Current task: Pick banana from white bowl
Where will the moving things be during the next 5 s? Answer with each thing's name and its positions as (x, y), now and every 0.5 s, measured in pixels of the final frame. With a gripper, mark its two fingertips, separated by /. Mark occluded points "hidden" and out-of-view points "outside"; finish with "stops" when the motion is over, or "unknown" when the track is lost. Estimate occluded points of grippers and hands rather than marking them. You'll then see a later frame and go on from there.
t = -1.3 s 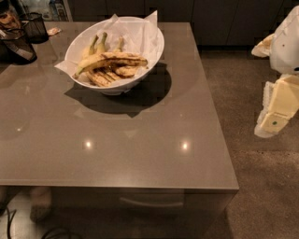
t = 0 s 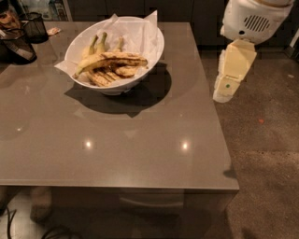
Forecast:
robot gripper: (221, 99)/(224, 59) (201, 87)/(202, 49) (182, 75)/(180, 40) (166, 66)/(163, 32) (159, 63)/(156, 29) (137, 47)/(133, 19) (124, 42)/(121, 16) (121, 48)/(119, 23) (116, 54)/(117, 29) (112, 56)/(113, 33) (107, 58)/(109, 36)

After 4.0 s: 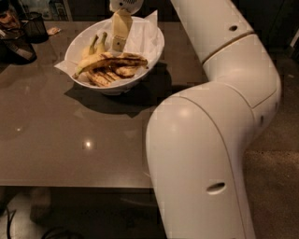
brown-spotted yellow banana: (110, 60) (110, 60) (110, 60) (110, 60) (110, 60) (110, 60) (110, 60) (109, 58) (107, 54) (104, 43) (99, 35)
robot gripper: (116, 54)/(117, 29) (112, 56)/(113, 33) (107, 58)/(109, 36) (104, 61)/(107, 40) (104, 65)/(107, 45) (105, 67)/(107, 48) (105, 66)/(107, 54) (104, 65)/(106, 53) (102, 60)/(105, 49) (101, 50)/(104, 39) (96, 42)/(99, 31)

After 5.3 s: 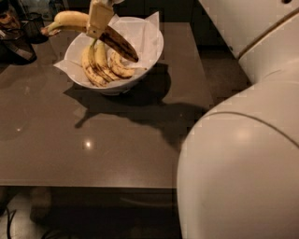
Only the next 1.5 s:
brown-spotted yellow banana: (95, 29) (98, 36) (102, 42) (104, 46)
robot gripper: (92, 37)/(95, 26) (96, 43)/(99, 31) (100, 49)/(103, 36) (103, 53)/(106, 40)

